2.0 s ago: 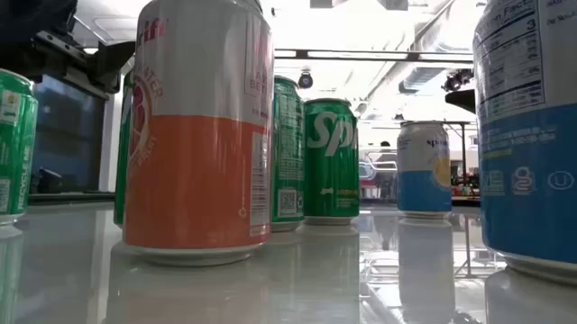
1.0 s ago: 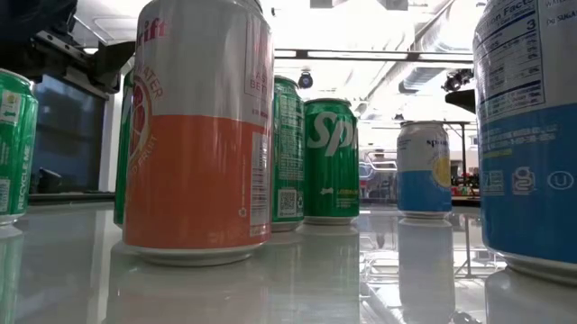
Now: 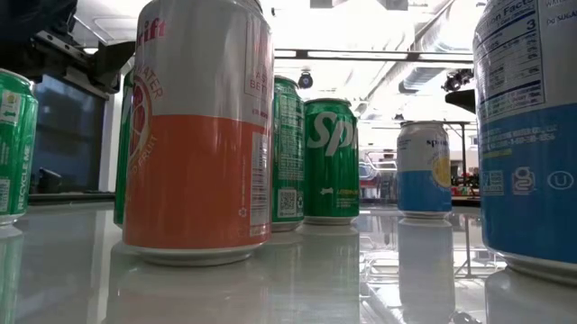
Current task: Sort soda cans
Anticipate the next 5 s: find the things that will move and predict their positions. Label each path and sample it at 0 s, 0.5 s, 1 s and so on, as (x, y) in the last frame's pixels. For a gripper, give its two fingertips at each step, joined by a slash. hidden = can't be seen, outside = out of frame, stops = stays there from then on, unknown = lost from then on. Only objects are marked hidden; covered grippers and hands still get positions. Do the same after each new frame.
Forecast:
blue and white lemon Spindrift can: (424, 169) (424, 169) (424, 169) (424, 169) (424, 169) (424, 169) (424, 169) (424, 169) (424, 169) (422, 167) (413, 158)
robot's left gripper: (134, 46)/(79, 7) (134, 46)/(79, 7) (134, 43)/(80, 9) (136, 48)/(82, 15) (139, 52)/(90, 18) (138, 57)/(91, 12) (138, 66)/(92, 19) stops
robot's right gripper: (478, 69)/(447, 100) outside/(461, 0) (440, 7)/(436, 41) (401, 23)/(413, 56) (383, 54)/(395, 79) (403, 47)/(422, 73) (388, 84)/(397, 101) (415, 111)/(412, 119) (421, 153)/(421, 155) (421, 160)/(422, 160) (363, 71)/(371, 81)

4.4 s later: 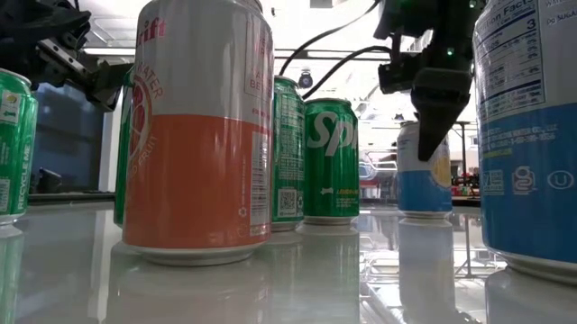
blue and white lemon Spindrift can: (424, 169) (415, 160) (406, 151) (402, 149) (403, 161) (404, 170) (416, 170) (416, 170) (415, 171) (415, 171) (410, 172)
clear plastic bin: (385, 178) (385, 178) (385, 178) (385, 178) (386, 178) (387, 178) (396, 178) stops
robot's right gripper: (422, 161)/(422, 162) (370, 86)/(376, 99) (380, 111)/(397, 114) (392, 144)/(412, 146) (398, 162)/(418, 162) (393, 162)/(412, 164) (408, 163)/(426, 163) (404, 161)/(423, 163) (404, 158)/(424, 162) (407, 140)/(429, 144) (397, 150)/(419, 155)

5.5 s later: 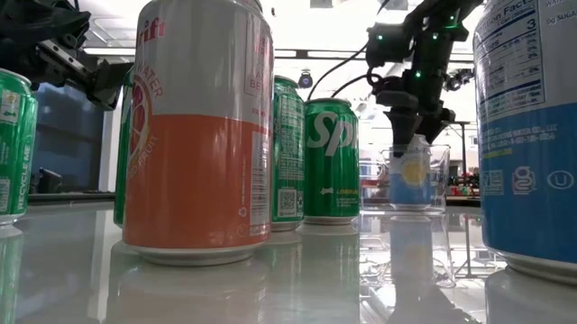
blue and white lemon Spindrift can: (539, 131) (539, 131) (539, 131) (539, 131) (539, 131) (539, 131) (539, 131) (539, 131) (539, 131) (534, 130) (521, 126)
robot's left gripper: (138, 67)/(91, 23) (138, 67)/(91, 24) (138, 67)/(91, 24) (138, 68)/(92, 23) (137, 70)/(92, 24) (138, 68)/(93, 23) (141, 70)/(100, 25) (141, 73)/(101, 29) stops
robot's right gripper: (399, 157)/(415, 158) (407, 155)/(424, 155) (407, 151)/(427, 151) (371, 83)/(388, 85) outside outside outside outside outside/(480, 17) outside/(486, 89) (525, 43)/(470, 97)

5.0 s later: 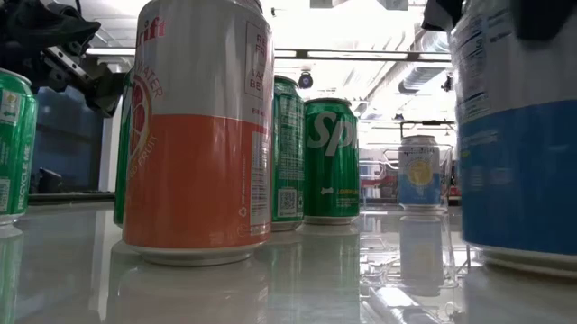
blue and white lemon Spindrift can: (521, 126) (424, 84) (368, 76) (374, 116) (379, 151) (380, 163) (380, 173) stops
robot's right gripper: (525, 43)/(470, 97) outside/(391, 15) (348, 72)/(369, 76) (360, 111)/(380, 112) (364, 145)/(384, 145) (360, 151)/(385, 152) (362, 135)/(387, 139) (370, 94)/(393, 102) (427, 33)/(427, 58) (411, 16)/(408, 73) (335, 50)/(342, 85)

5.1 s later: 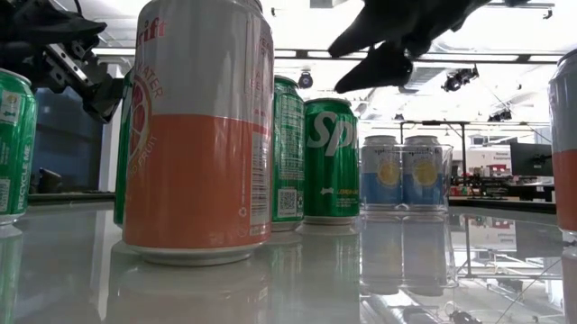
green Sprite can: (330, 161) (330, 161) (328, 161) (324, 135) (300, 114) (282, 103) hidden hidden hidden hidden hidden
robot's right gripper: (331, 59)/(336, 90) (322, 111)/(322, 126) (319, 129)/(318, 141) (320, 122)/(323, 132) (267, 15)/(282, 32) (262, 100)/(279, 109) (258, 137)/(275, 144) (256, 145)/(274, 152) (257, 148)/(275, 156) (255, 145)/(275, 155) (261, 85)/(279, 98)

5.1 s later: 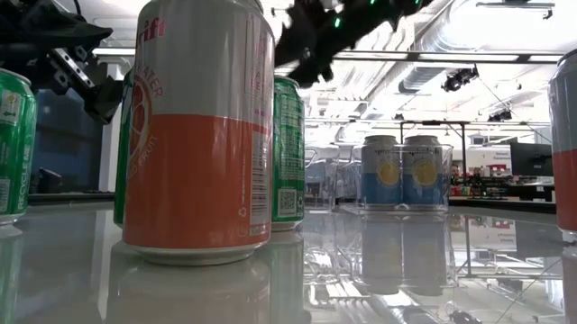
green Sprite can: (270, 153) (270, 153) (271, 152) (272, 152) (279, 150) (294, 147) (310, 144) (311, 163) (309, 164) (311, 171) (311, 171)
robot's right gripper: (259, 67)/(274, 83) (238, 60)/(249, 82) (248, 72)/(257, 99) (244, 120)/(260, 139) (261, 83)/(276, 98) (298, 63)/(304, 72) (299, 128)/(302, 133) (299, 148)/(303, 152) (298, 147)/(303, 152) (301, 149)/(308, 155) (301, 131)/(308, 139)

